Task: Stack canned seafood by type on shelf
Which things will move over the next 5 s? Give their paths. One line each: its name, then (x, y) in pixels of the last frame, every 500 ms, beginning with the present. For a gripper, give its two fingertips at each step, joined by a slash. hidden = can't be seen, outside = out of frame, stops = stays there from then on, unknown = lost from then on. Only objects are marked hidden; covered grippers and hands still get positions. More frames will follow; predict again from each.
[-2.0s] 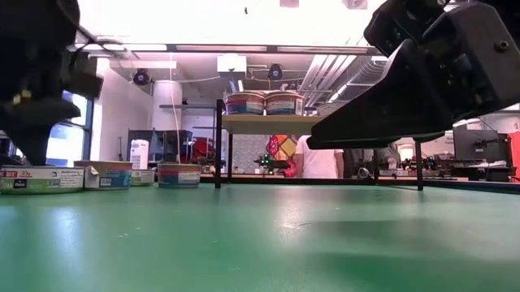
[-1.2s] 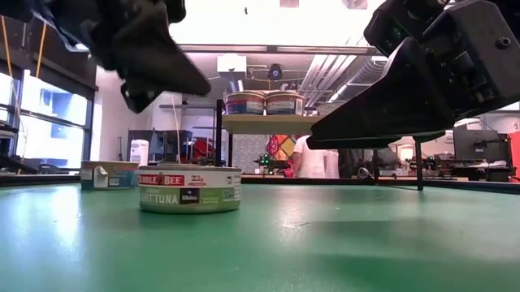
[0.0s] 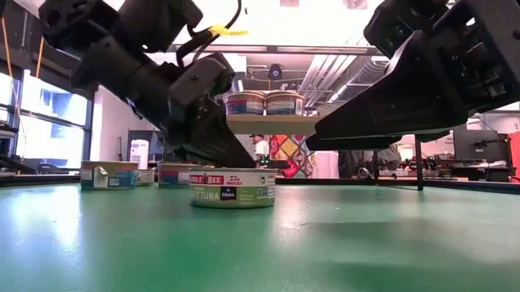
green Bumble Bee tuna can: (232, 188) (242, 189) (244, 189) (236, 189) (228, 190) (225, 190) (224, 182) (234, 157) (252, 125) (271, 94) (321, 25)
robot's left gripper: (246, 181)/(246, 181) (251, 200)/(251, 200) (257, 168)/(257, 168) (204, 162)/(204, 162) (199, 174)/(199, 174) (200, 176)/(200, 176) (194, 183)/(194, 183) (189, 188)/(189, 188) (185, 195)/(185, 195) (169, 191)/(169, 191) (176, 175)/(176, 175)
robot's right gripper: (318, 132)/(308, 146) (309, 130)/(286, 120) (292, 122)/(284, 103) (293, 123)/(286, 105) (296, 124)/(286, 109) (279, 184)/(266, 146) (280, 198)/(257, 144) (256, 189)/(240, 141) (230, 162)/(223, 135) (273, 121)/(270, 105) (332, 20)/(333, 12)

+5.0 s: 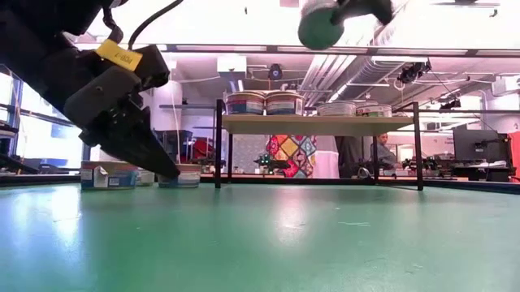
green Bumble Bee tuna can: (321, 25) (330, 76) (329, 100) (328, 105) (329, 108) stops
blue and red salmon can: (109, 175) (109, 175) (109, 175) (109, 175) (109, 175) (109, 175) (109, 175) (109, 175) (117, 176) (223, 180) (266, 183)
robot's left gripper: (176, 175)/(176, 175) (178, 173)/(178, 173) (178, 173)/(178, 173) (178, 173)/(178, 173) (178, 173)/(178, 173) (183, 169)/(183, 169) (150, 181)/(150, 181) (97, 117)/(97, 117) (106, 167)/(106, 167) (207, 148)/(207, 148) (265, 124)/(265, 124)
robot's right gripper: (332, 20)/(333, 12) (333, 74)/(333, 68) (333, 97)/(332, 91) (338, 104)/(336, 94) (344, 92)/(341, 82) (356, 67)/(352, 65) (376, 71)/(361, 82) (354, 112)/(348, 119) (325, 95)/(318, 102) (322, 98)/(317, 105) (328, 87)/(320, 96)

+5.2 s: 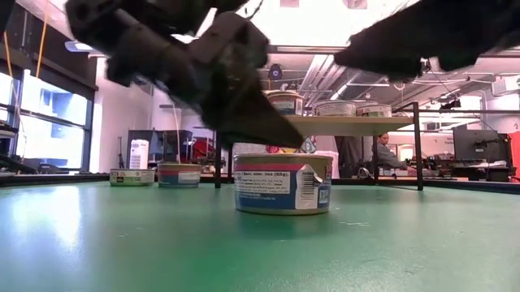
blue and red salmon can: (283, 184) (283, 184) (283, 184) (282, 182) (276, 176) (274, 165) (274, 163) (275, 163) (268, 138) (254, 75) (251, 63)
robot's left gripper: (299, 143)/(299, 143) (310, 149)/(310, 149) (286, 166)/(286, 166) (275, 159)/(275, 159) (263, 170)/(263, 170) (251, 186)/(251, 186) (257, 178)/(257, 178) (196, 155)/(196, 155) (169, 149)/(169, 149) (142, 116)/(142, 116) (145, 112)/(145, 112)
robot's right gripper: (348, 48)/(334, 62) (370, 40)/(351, 58) (371, 44)/(352, 62) (371, 46)/(353, 63) (374, 43)/(354, 62) (333, 109)/(319, 99) (310, 131)/(285, 111) (296, 140)/(259, 127) (288, 150)/(266, 146) (244, 29)/(245, 11) (248, 68)/(251, 55)

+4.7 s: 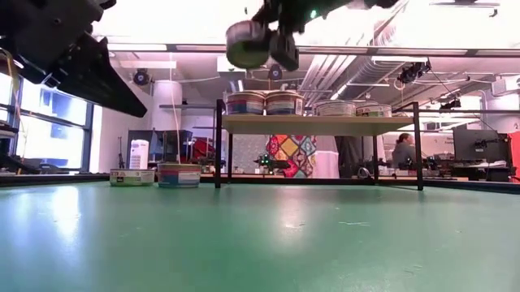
blue and red salmon can: (249, 45) (253, 75) (250, 79) (249, 80) (247, 83) stops
robot's left gripper: (144, 113)/(144, 113) (145, 112)/(145, 112) (146, 111)/(146, 111) (146, 111)/(146, 111) (146, 111)/(146, 111) (145, 112)/(145, 112) (124, 135)/(124, 135) outside outside outside outside
robot's right gripper: (245, 43)/(246, 27) (250, 74)/(253, 62) (246, 81)/(250, 68) (243, 83)/(247, 71) (241, 86)/(247, 75) (236, 62)/(243, 52) (252, 57)/(248, 64) (351, 95)/(340, 107) (328, 97)/(328, 108) stops

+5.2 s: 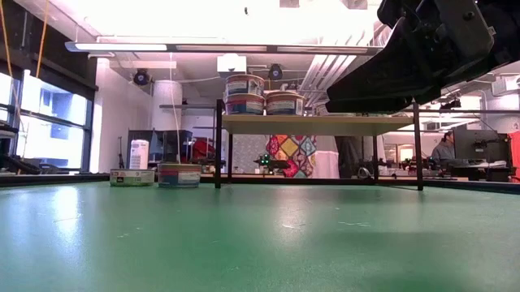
green Bumble Bee tuna can: hidden hidden hidden (29, 191) (34, 191) (71, 191) (132, 189) (133, 185) (135, 182) (136, 175) (135, 169)
robot's left gripper: outside outside outside (180, 67)/(180, 67) (39, 136)/(39, 136) (79, 176)/(79, 176) (167, 154)/(167, 154) (121, 161)/(121, 161) (134, 171)/(134, 171) (138, 172)/(138, 172) (139, 171)/(139, 171)
robot's right gripper: (328, 95)/(327, 108) (328, 94)/(327, 107) (328, 93)/(326, 107) (326, 89)/(326, 104) (327, 90)/(326, 105) (327, 89)/(325, 104) (328, 87)/(325, 103) (328, 87)/(325, 103) (330, 63)/(310, 79) (231, 136)/(217, 110) (169, 175)/(162, 132)

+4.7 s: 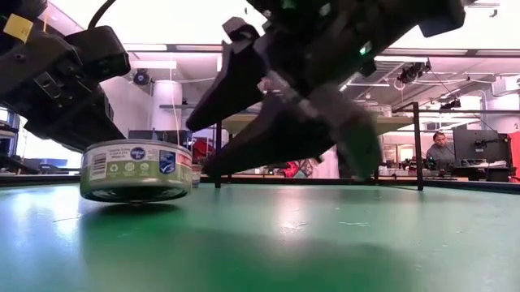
green Bumble Bee tuna can: (136, 171) (135, 167) (185, 150) (330, 54) (374, 57) (369, 82) (369, 93) (370, 99) stops
robot's left gripper: (138, 173)/(138, 173) (140, 171)/(140, 171) (137, 172)/(137, 172) (139, 166)/(139, 166) (141, 164)/(141, 164) (136, 186)/(136, 186) (135, 200)/(135, 200) (135, 201)/(135, 201) (144, 199)/(144, 199) (161, 150)/(161, 150) (176, 156)/(176, 156)
robot's right gripper: (209, 167)/(194, 128) (152, 181)/(148, 136) (178, 164)/(178, 146) (349, 35)/(345, 27) (375, 56)/(373, 50) (368, 82)/(367, 75) (374, 96)/(372, 89) (377, 100)/(373, 89) (365, 90)/(363, 80) (384, 173)/(381, 166) (382, 202)/(382, 189)

